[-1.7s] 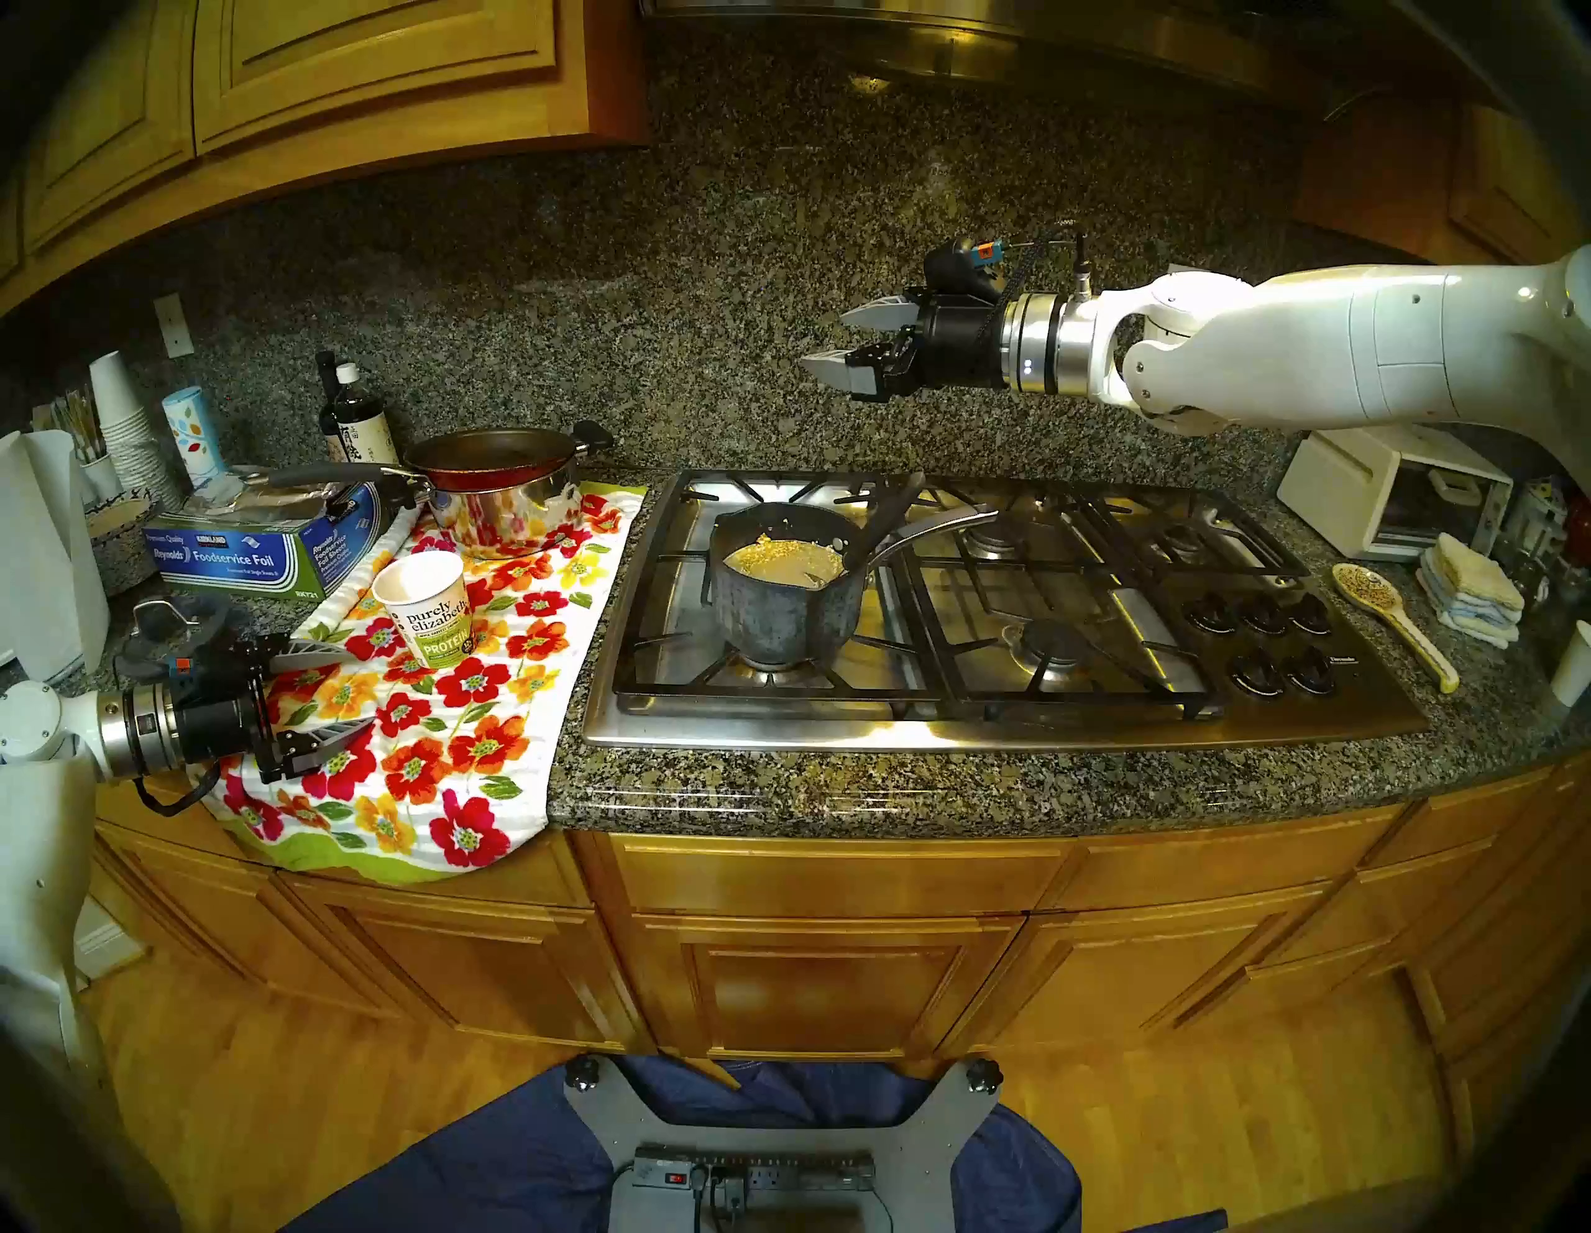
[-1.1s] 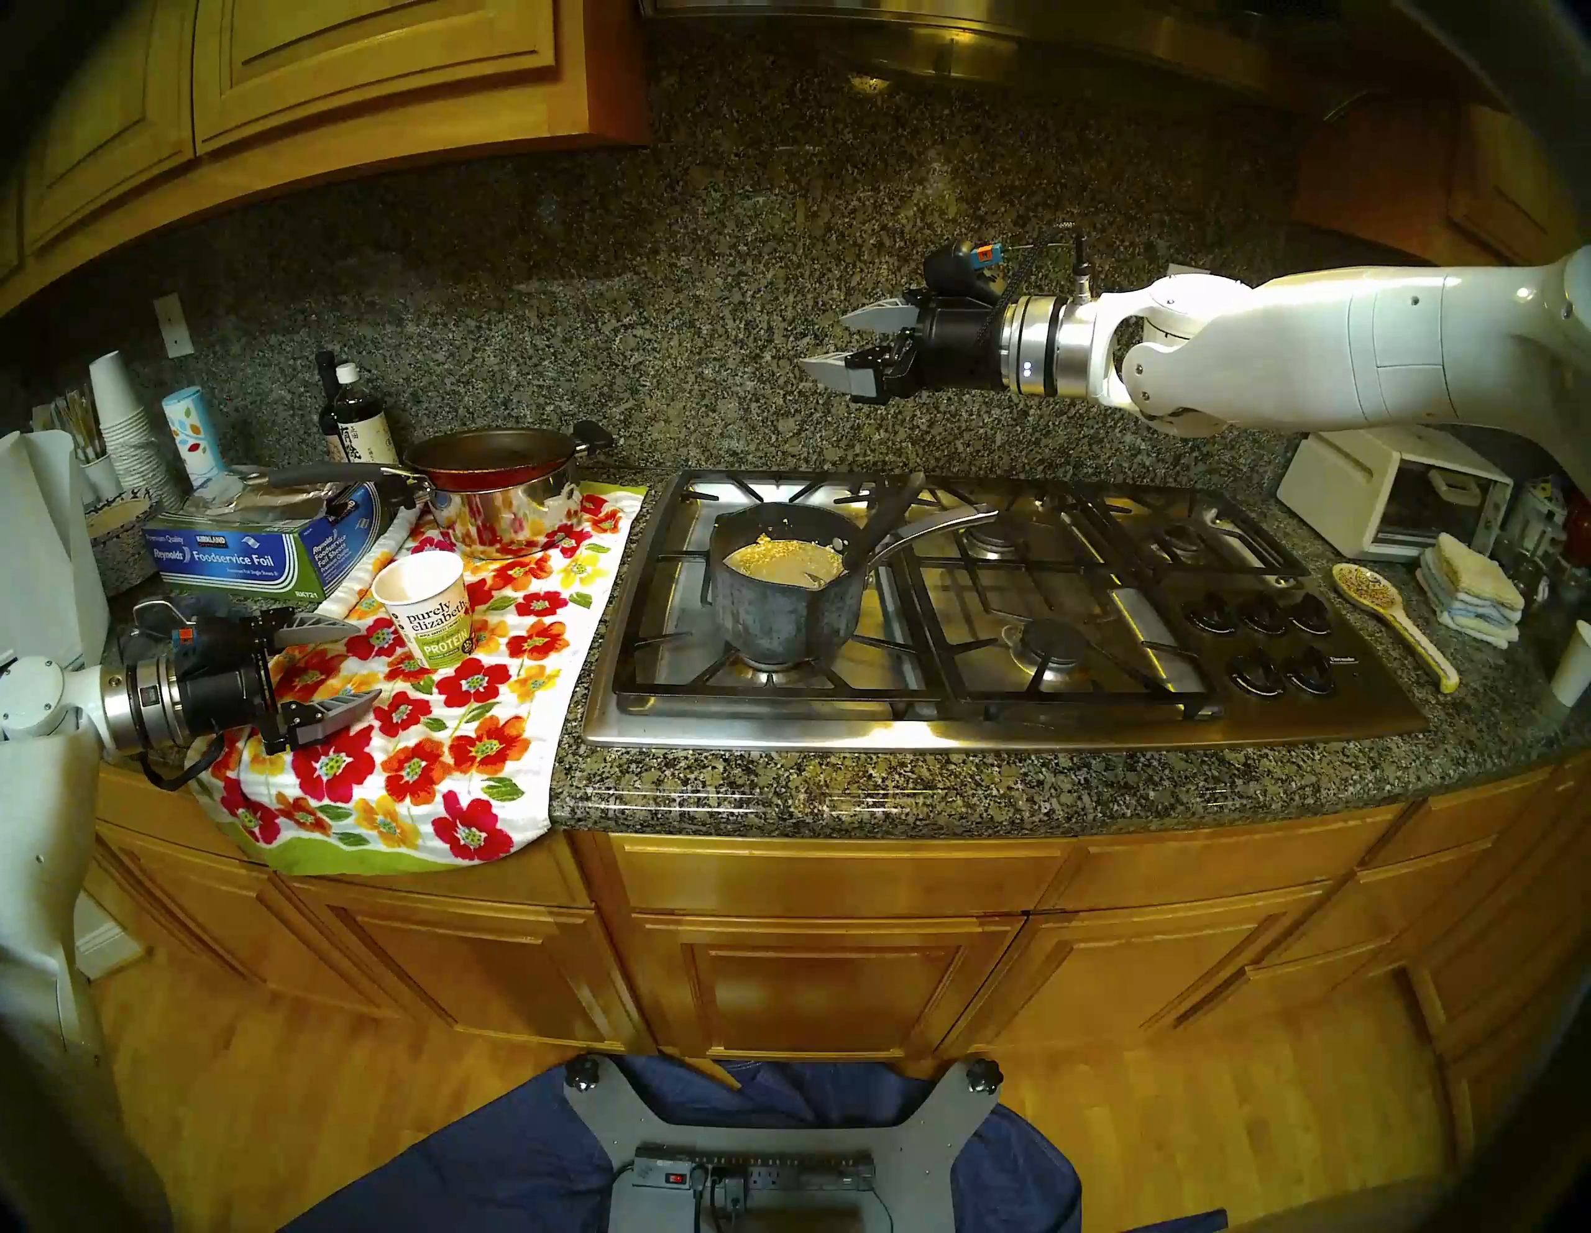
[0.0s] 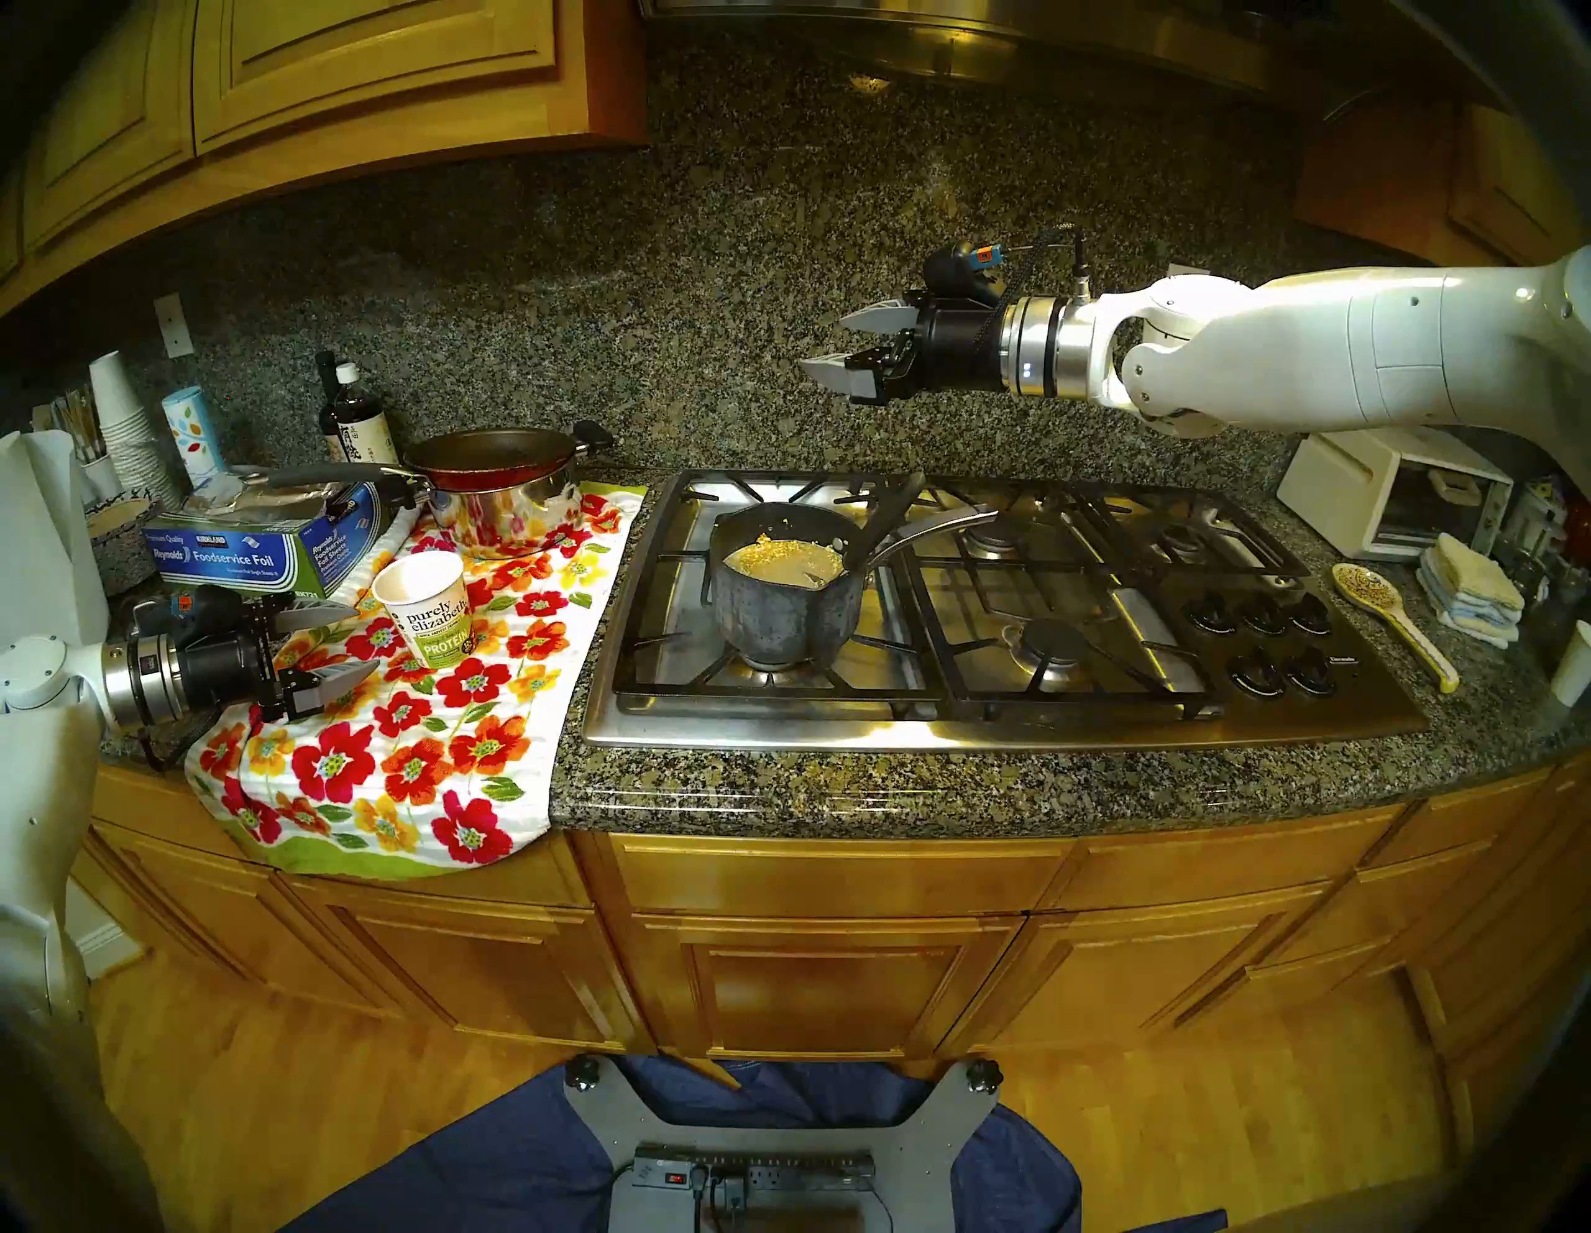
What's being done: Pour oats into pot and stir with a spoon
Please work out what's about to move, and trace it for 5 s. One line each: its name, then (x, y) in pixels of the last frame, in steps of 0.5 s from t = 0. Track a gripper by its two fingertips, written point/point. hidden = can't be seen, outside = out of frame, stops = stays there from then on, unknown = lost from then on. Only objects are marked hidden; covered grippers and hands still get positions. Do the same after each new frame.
white and green paper oats cup: (428, 609) (428, 609) (428, 609) (428, 609) (430, 609) (430, 609) (430, 603) (451, 585) (486, 561) (519, 538) (554, 519)
robot's left gripper: (316, 617)/(334, 668) (332, 610)/(349, 662) (343, 606)/(360, 658) (362, 595)/(379, 648) (374, 593)/(391, 645) (395, 602)/(412, 653) (408, 599)/(422, 643) (408, 575)/(417, 615) (443, 543)/(448, 589) (499, 540)/(496, 588) (516, 506)/(517, 550)

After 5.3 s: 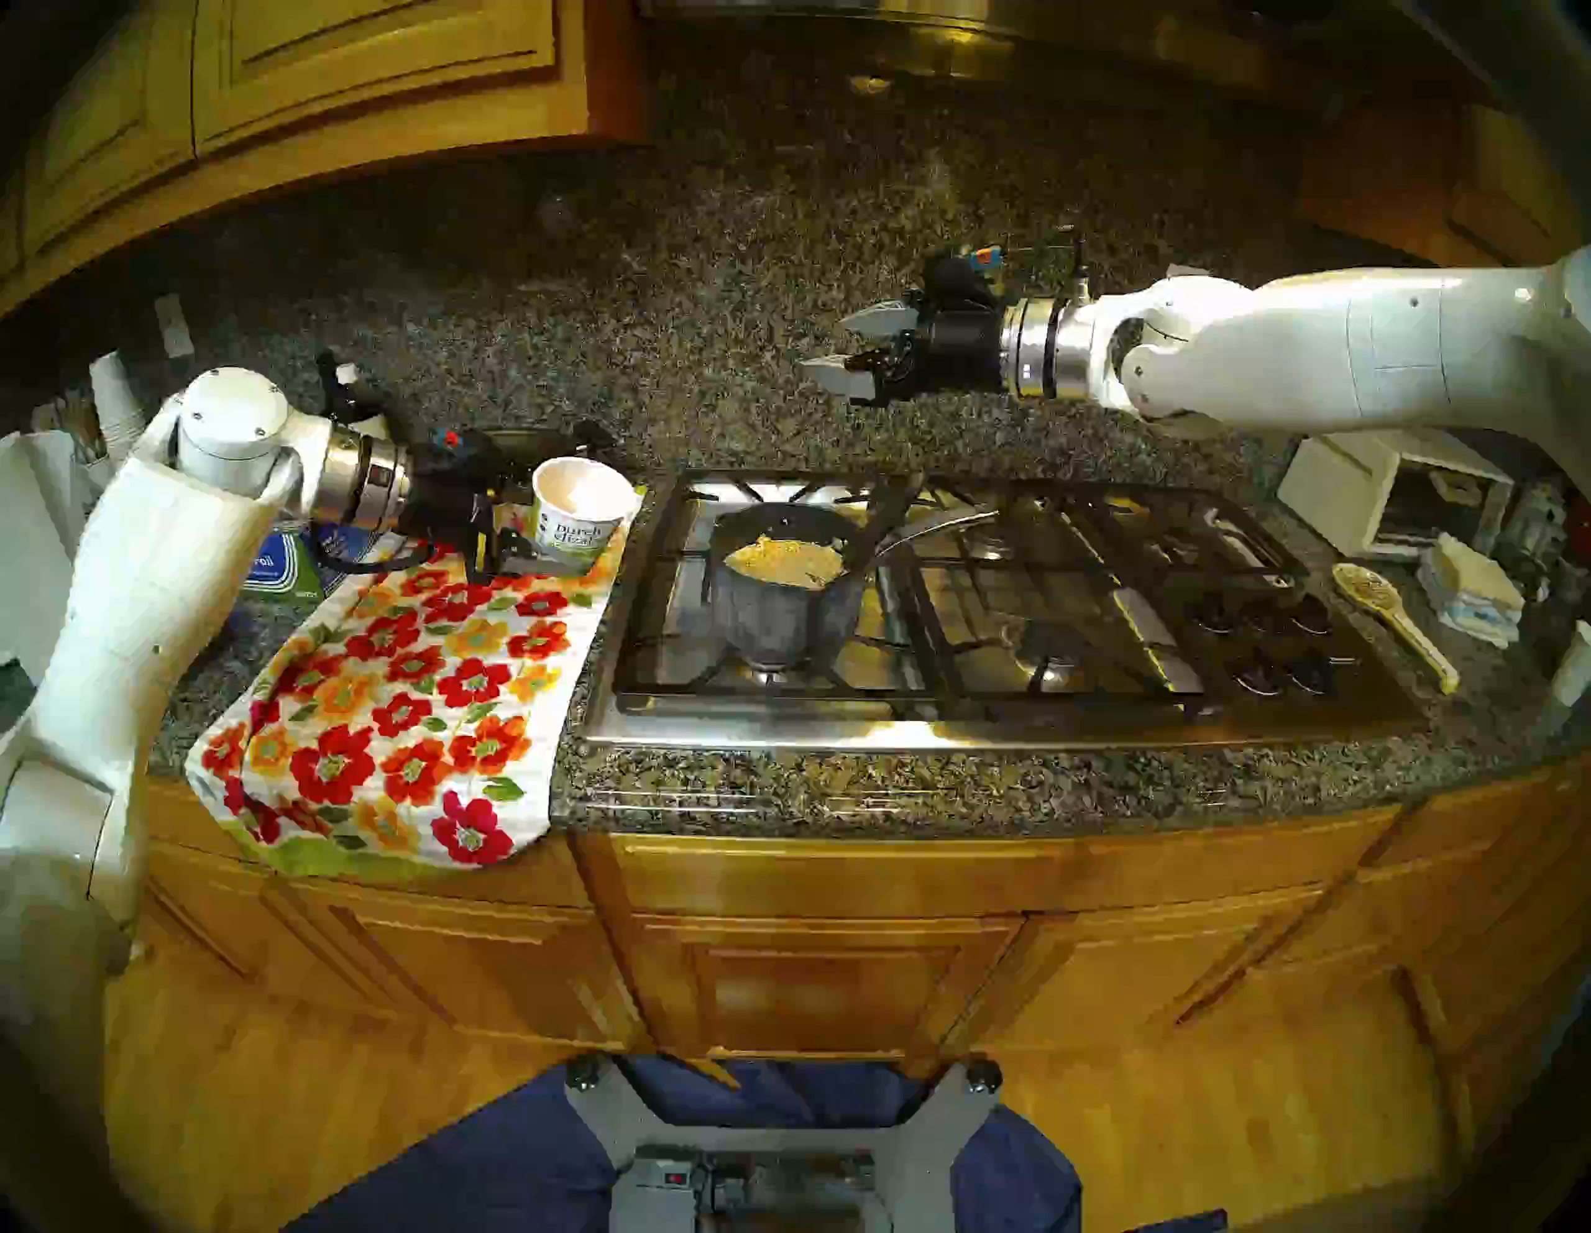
white and green paper oats cup: (579, 510) (620, 501) (658, 493) (694, 486) (727, 475) (737, 476) (740, 482) (742, 488) (743, 495) (746, 485) (748, 474)
robot's left gripper: (541, 501)/(544, 545) (582, 489)/(585, 532) (624, 477)/(623, 523) (661, 466)/(657, 515) (693, 446)/(684, 497) (704, 445)/(691, 498) (701, 449)/(687, 500) (705, 451)/(688, 500) (713, 452)/(693, 499) (716, 441)/(694, 486) (719, 434)/(695, 475)

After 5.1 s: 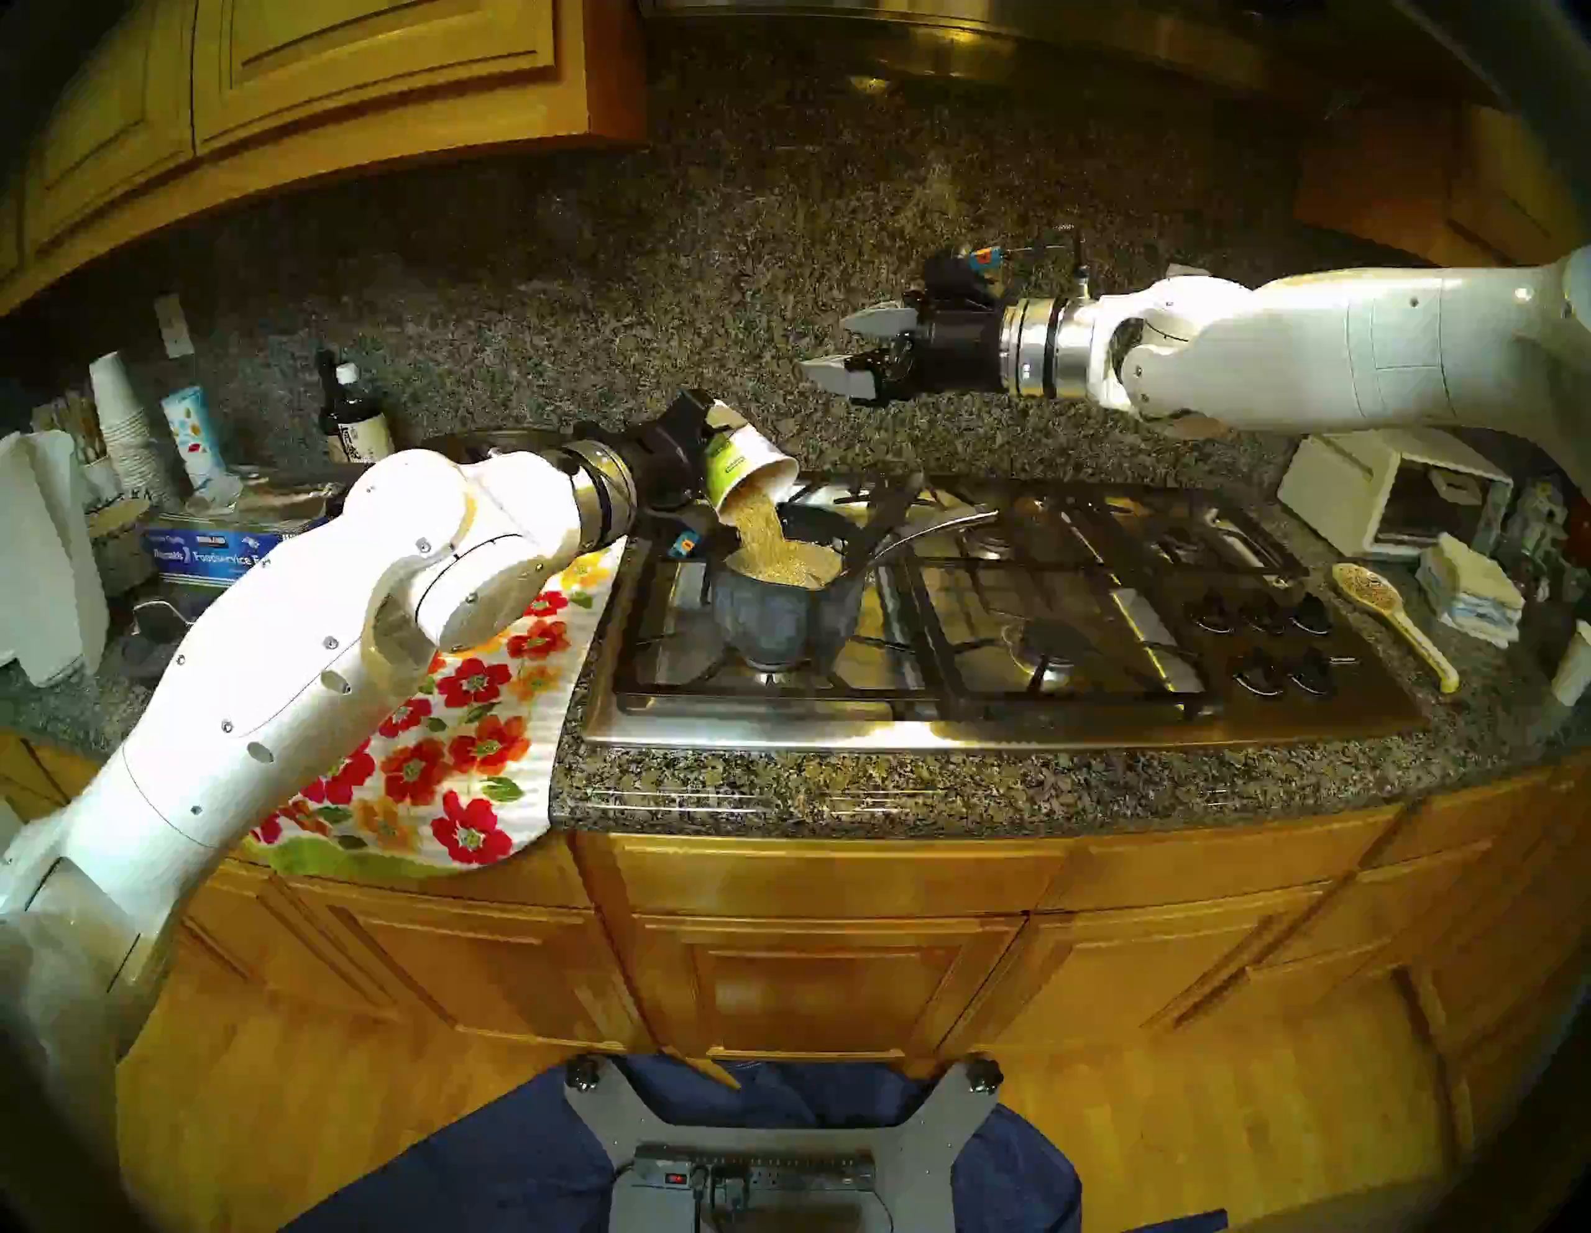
white and green paper oats cup: (748, 472) (752, 471) (757, 470) (742, 472) (697, 471) (624, 460) (540, 467) (477, 520) (438, 564) (427, 595) (421, 611)
robot's left gripper: (720, 434)/(696, 474) (733, 432)/(707, 467) (744, 441)/(715, 469) (721, 455)/(701, 496) (666, 429)/(656, 481) (576, 437)/(578, 491) (495, 458)/(506, 510) (440, 516)/(452, 564) (409, 564)/(422, 604) (399, 595)/(411, 630) (399, 619)/(409, 652)

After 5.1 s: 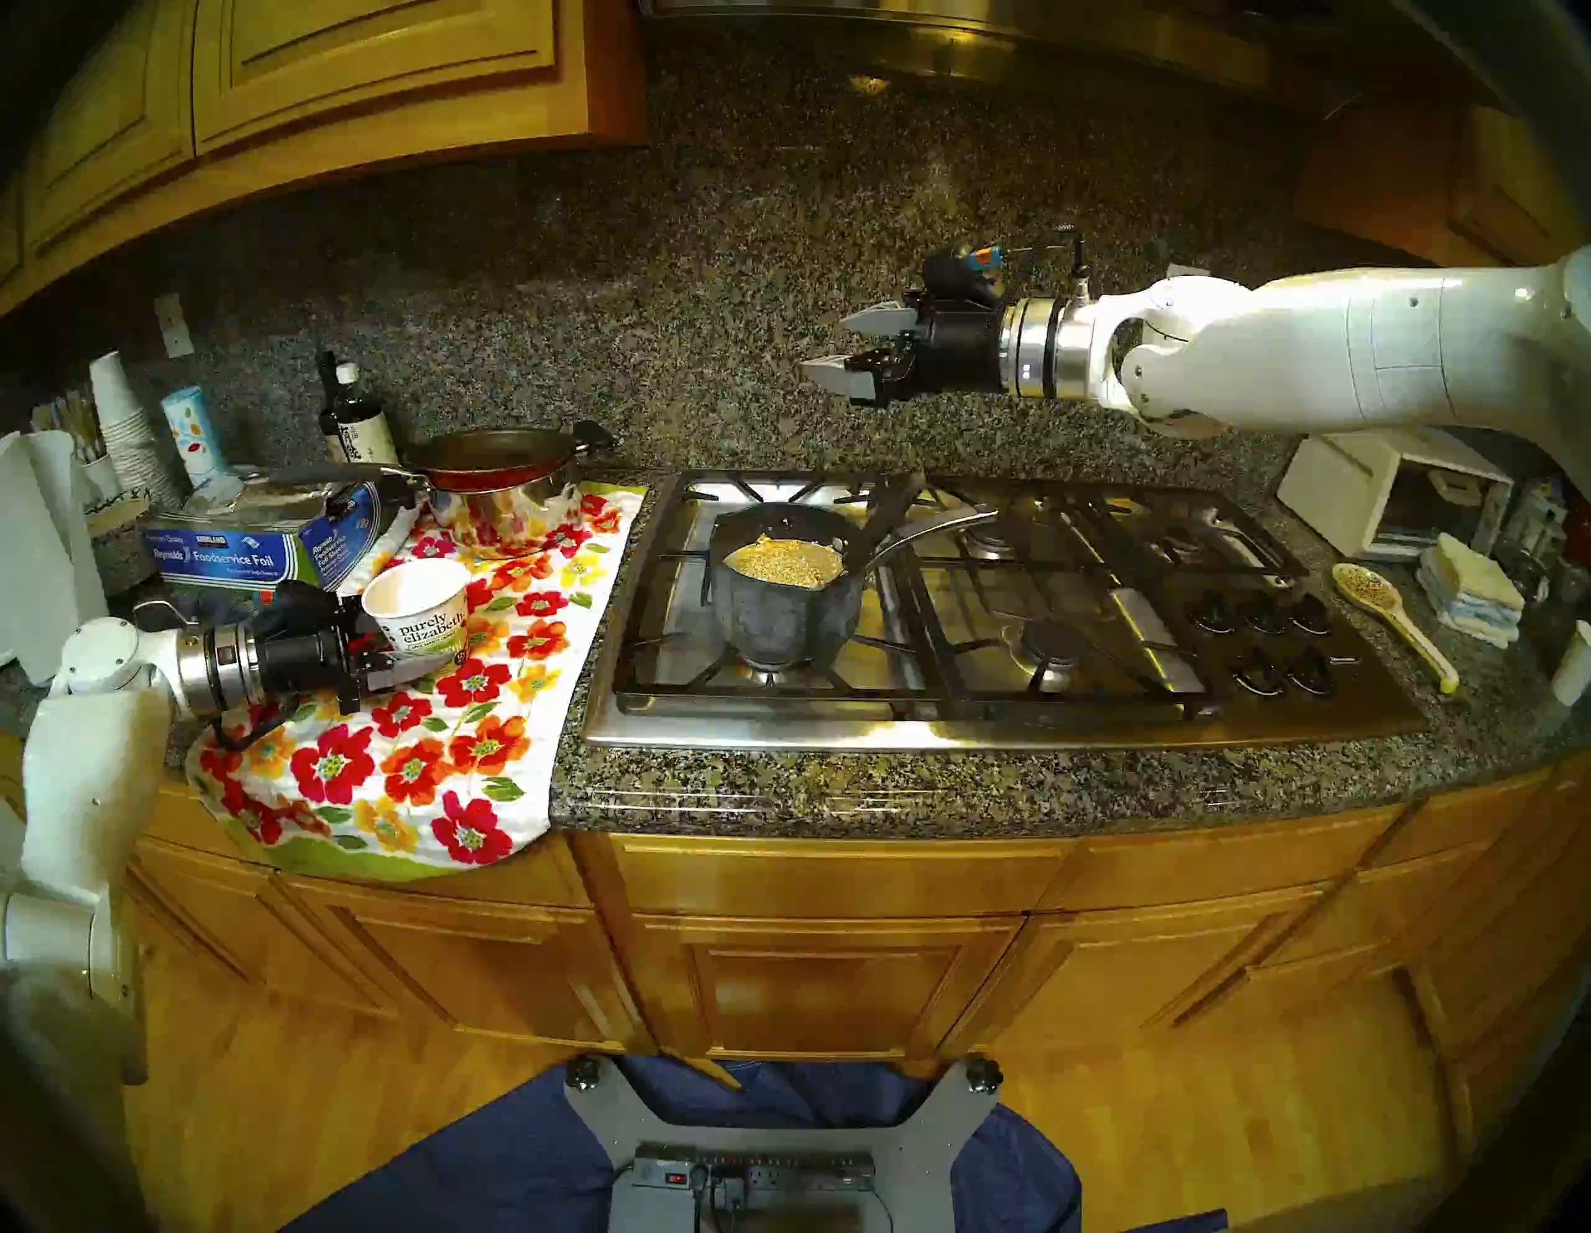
robot's left gripper: (397, 618)/(407, 651) (383, 600)/(400, 657) (370, 615)/(386, 676) (346, 627)/(364, 687) (323, 621)/(344, 679) (296, 610)/(319, 671) (270, 603)/(291, 667) (245, 577)/(264, 642) stops
robot's right gripper: (879, 322)/(845, 363) (879, 322)/(845, 363) (879, 322)/(845, 363) (879, 322)/(845, 363) (879, 322)/(845, 363) (879, 322)/(845, 363) (879, 322)/(845, 363) (879, 322)/(845, 363) (880, 335)/(848, 379) (906, 355)/(877, 402) (942, 373)/(918, 421)

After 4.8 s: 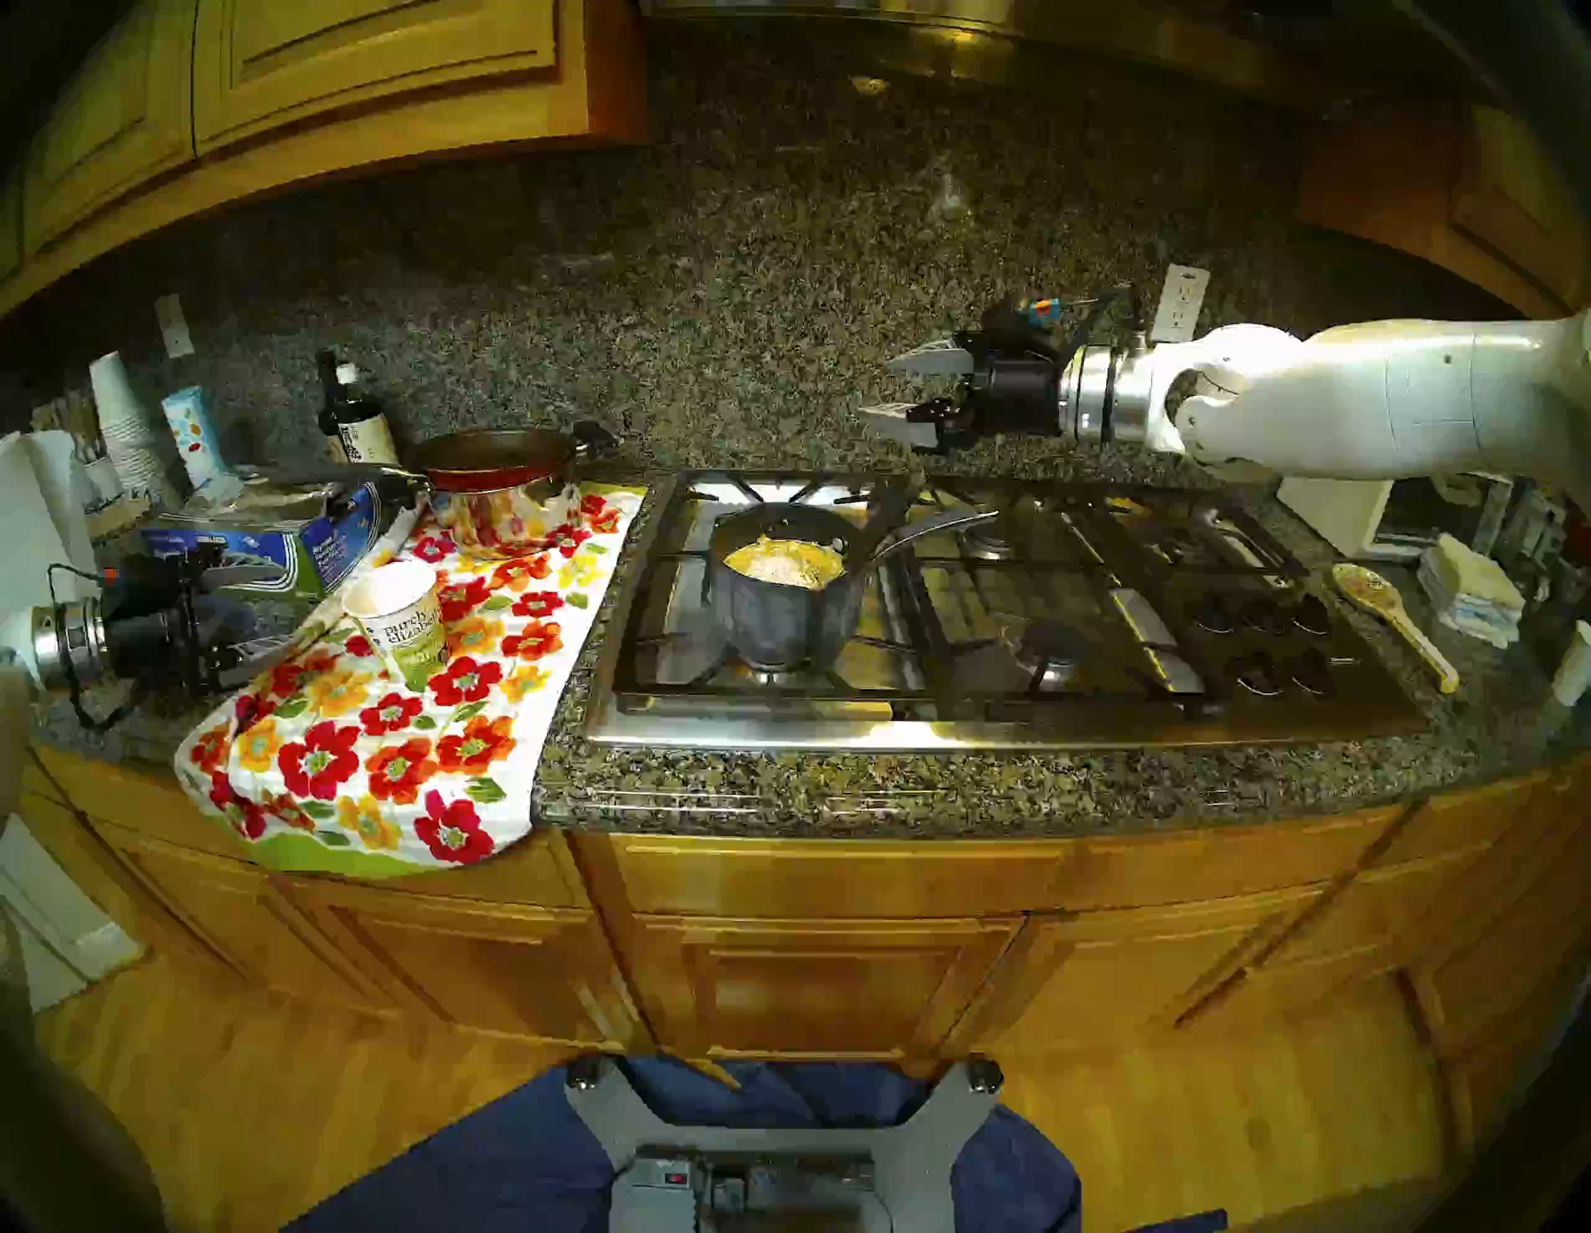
black spoon: (868, 539) (868, 539) (868, 539) (865, 540) (858, 541) (866, 539) (867, 539) (866, 539) (863, 534) (850, 521) (822, 504)
robot's right gripper: (932, 363)/(905, 410) (963, 403)/(945, 455) (984, 440)/(976, 499) (978, 457)/(979, 521) (943, 446)/(945, 513) (920, 465)/(921, 531) (910, 478)/(911, 544) (881, 477)/(880, 543) (865, 492)/(864, 556) (858, 512)/(857, 520) (828, 484)/(829, 492)

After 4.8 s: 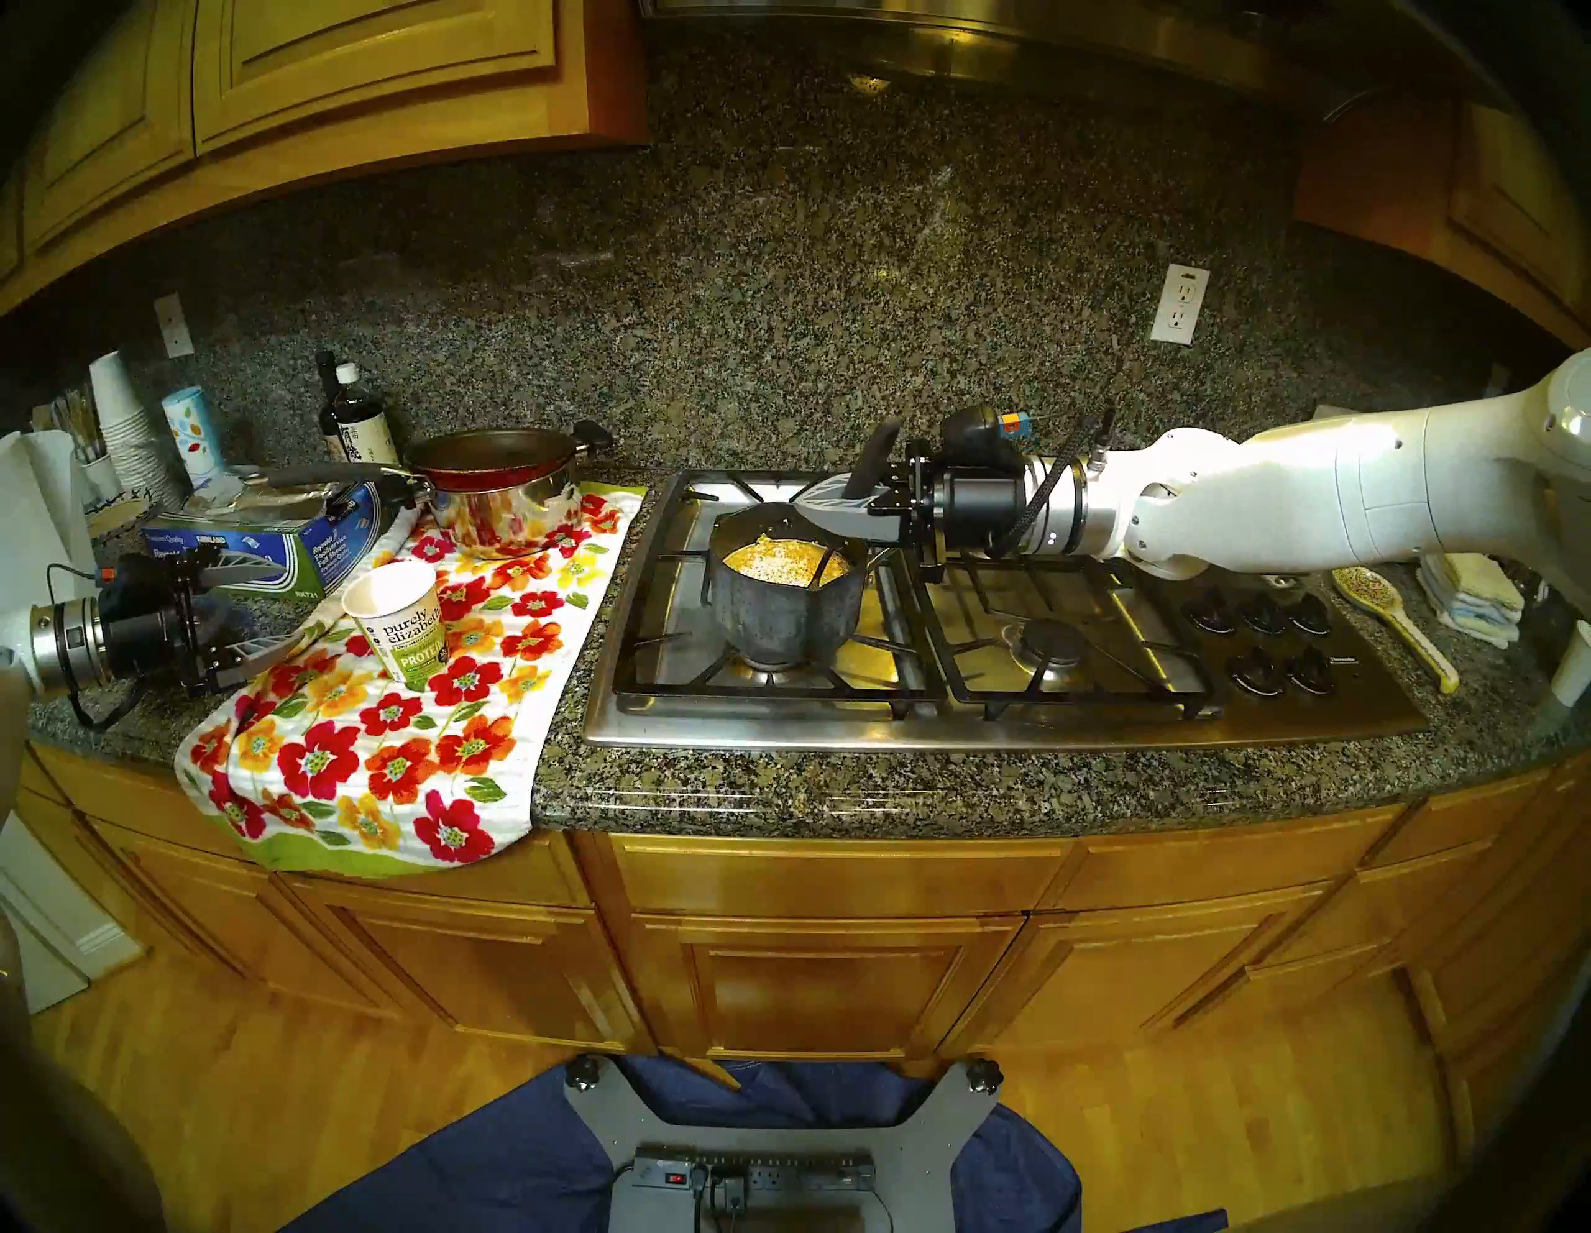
black spoon: (843, 512) (792, 493) (749, 475) (746, 466) (775, 461) (800, 462) (793, 470) (761, 437) (768, 437) (781, 437) (795, 437)
robot's right gripper: (848, 501)/(848, 508) (789, 468)/(789, 475) (734, 449)/(734, 454) (731, 433)/(731, 439) (767, 422)/(766, 427) (792, 440)/(792, 445) (789, 453)/(790, 457) (757, 409)/(758, 412) (764, 408)/(765, 411) (773, 429)/(774, 432) (786, 451)/(787, 453)

